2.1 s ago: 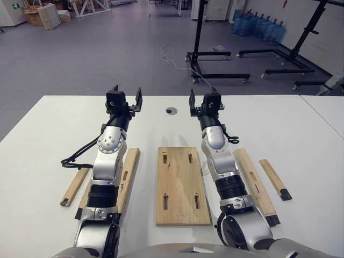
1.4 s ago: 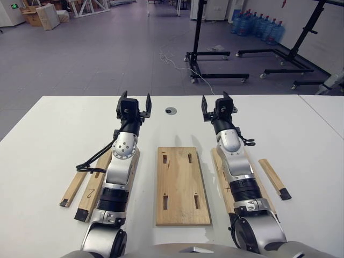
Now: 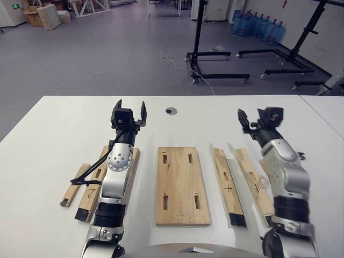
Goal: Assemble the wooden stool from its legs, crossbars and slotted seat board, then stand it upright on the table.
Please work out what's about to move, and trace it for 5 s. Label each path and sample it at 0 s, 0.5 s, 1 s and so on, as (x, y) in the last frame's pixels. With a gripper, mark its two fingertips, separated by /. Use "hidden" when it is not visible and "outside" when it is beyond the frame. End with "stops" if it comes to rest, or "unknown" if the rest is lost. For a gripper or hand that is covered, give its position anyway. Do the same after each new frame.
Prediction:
short wooden crossbar: (275, 179) (275, 179) (275, 179) (271, 175) (214, 134) (170, 105) (168, 107) (165, 108) (159, 108) (154, 107) (153, 106)
left gripper: (120, 99)/(144, 101) (119, 103)/(142, 105) (117, 105)/(141, 105) (114, 106)/(138, 105) (134, 103)/(151, 101) (149, 101)/(161, 98) (149, 98)/(159, 96) (148, 96)/(158, 94) (156, 99)/(163, 98) (164, 103)/(170, 103) (164, 103)/(169, 103)
right gripper: (239, 109)/(259, 109) (261, 174)/(281, 173) (269, 186)/(283, 184) (268, 180)/(279, 178) (214, 142)/(223, 137) (173, 116)/(181, 108) (170, 118)/(177, 110) (166, 121)/(174, 112) (163, 120)/(170, 111) (160, 120)/(167, 110) (159, 120)/(167, 110)

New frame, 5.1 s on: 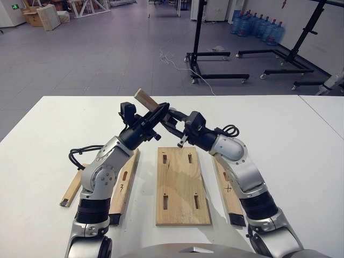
short wooden crossbar: (153, 106) (127, 102) (99, 133) (86, 157) (87, 161) (88, 161) (91, 161) (94, 160) stops
left gripper: (164, 103)/(169, 103) (134, 97)/(140, 97) (105, 129)/(111, 129) (92, 152)/(98, 152) (92, 156)/(98, 156) (93, 157)/(98, 157) (92, 152)/(100, 152) (87, 132)/(99, 132) (89, 113)/(101, 115) (103, 116)/(113, 119) (94, 110)/(105, 112)
right gripper: (159, 120)/(167, 110) (163, 119)/(174, 106) (182, 109)/(194, 101) (192, 105)/(205, 100) (192, 105)/(206, 100) (192, 104)/(205, 98) (191, 104)/(205, 98) (192, 103)/(206, 97) (192, 101)/(206, 96) (191, 99)/(205, 94) (192, 97)/(207, 92)

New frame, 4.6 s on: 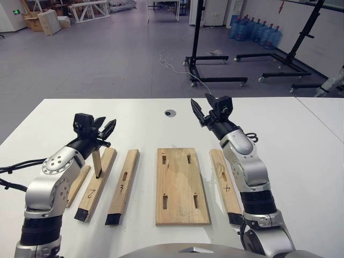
short wooden crossbar: (96, 160) (95, 160) (93, 160) (92, 160) (92, 160) (90, 150) (85, 126) (79, 102) (117, 101) (131, 107) (150, 92)
wooden leg marked 2: (96, 183) (96, 183) (96, 183) (97, 183) (98, 183) (100, 173) (104, 148) (107, 124) (149, 127) (160, 132) (180, 116)
left gripper: (105, 117)/(116, 119) (91, 108)/(103, 110) (78, 100)/(90, 101) (77, 121)/(91, 123) (85, 161)/(102, 166) (92, 177)/(109, 182) (95, 157)/(110, 160) (98, 136)/(112, 138) (134, 137)/(147, 144) (145, 143)/(156, 153) (143, 143)/(152, 152)
right gripper: (191, 98)/(205, 94) (193, 97)/(207, 92) (194, 96)/(209, 90) (197, 99)/(212, 94) (201, 106)/(216, 101) (202, 108)/(215, 104) (197, 103)/(205, 100) (191, 99)/(195, 96) (171, 107)/(174, 107) (170, 108)/(162, 104) (189, 93)/(183, 88)

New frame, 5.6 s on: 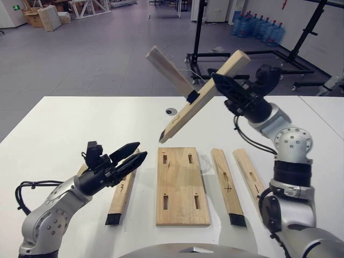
short wooden crossbar: (172, 74) (177, 111) (180, 132) stops
wooden leg marked 2: (203, 97) (206, 119) (207, 133) stops
wooden leg marked 1: (256, 187) (256, 187) (256, 187) (256, 187) (256, 187) (256, 187) (257, 171) (265, 94) (225, 82) (176, 150) (161, 160)
left gripper: (140, 142)/(147, 152) (132, 143)/(141, 151) (129, 145)/(138, 151) (129, 150)/(138, 155) (126, 159)/(137, 162) (122, 168)/(136, 170) (118, 165)/(133, 166) (116, 148)/(131, 151) (123, 141)/(135, 147) (148, 150)/(156, 164) (159, 149)/(166, 162)
right gripper: (212, 74)/(208, 69) (206, 108)/(203, 99) (203, 128)/(201, 117) (206, 134)/(205, 125) (221, 156)/(227, 149) (236, 179)/(248, 173) (247, 177)/(260, 173) (253, 112)/(259, 106) (226, 105)/(230, 104) (184, 169)/(187, 155) (171, 179)/(174, 163)

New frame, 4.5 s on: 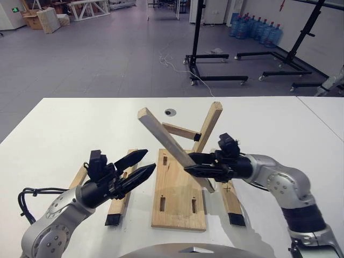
wooden leg marked 1: (176, 150) (161, 160) (161, 162) (160, 161) (162, 155) (162, 156) (160, 155) (154, 151) (148, 148) (141, 143) (134, 135)
left gripper: (148, 150)/(156, 164) (159, 149)/(166, 162) (162, 153)/(168, 162) (161, 153)/(167, 162) (157, 150)/(165, 158) (157, 149)/(165, 156) (153, 147)/(162, 154) (146, 145)/(156, 151) (139, 142)/(150, 148) (133, 138)/(144, 144) (128, 131)/(138, 140)
right gripper: (184, 169)/(187, 155) (171, 179)/(174, 163) (172, 179)/(173, 164) (171, 178)/(173, 162) (172, 172)/(175, 158) (172, 172)/(175, 158) (173, 172)/(176, 157) (177, 170)/(178, 155) (180, 167)/(181, 152) (188, 159)/(188, 144) (202, 142)/(202, 128)

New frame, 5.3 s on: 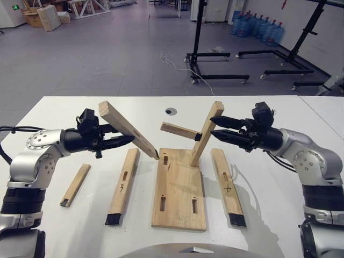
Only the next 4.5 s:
short wooden crossbar: (181, 132) (181, 132) (181, 131) (178, 131) (176, 133) (175, 134) (174, 136) (173, 137) stops
wooden leg marked 2: (205, 134) (205, 134) (205, 133) (203, 133) (202, 134) (201, 135) (199, 136) (197, 138) stops
wooden leg marked 1: (130, 131) (141, 135) (144, 138) (145, 139) (144, 139) (144, 138) (144, 137) (146, 139) stops
left gripper: (125, 127)/(135, 138) (135, 130)/(146, 142) (138, 132)/(149, 145) (139, 134)/(149, 147) (138, 134)/(148, 147) (139, 132)/(148, 144) (140, 131)/(148, 142) (142, 133)/(149, 144) (145, 137)/(150, 147) (145, 137)/(150, 147)
right gripper: (211, 132)/(210, 118) (217, 101)/(216, 92) (211, 100)/(211, 91) (206, 102)/(206, 94) (205, 104)/(204, 96) (203, 108)/(202, 99) (201, 112)/(200, 101) (196, 117)/(196, 104) (186, 115)/(189, 99) (168, 98)/(178, 78)

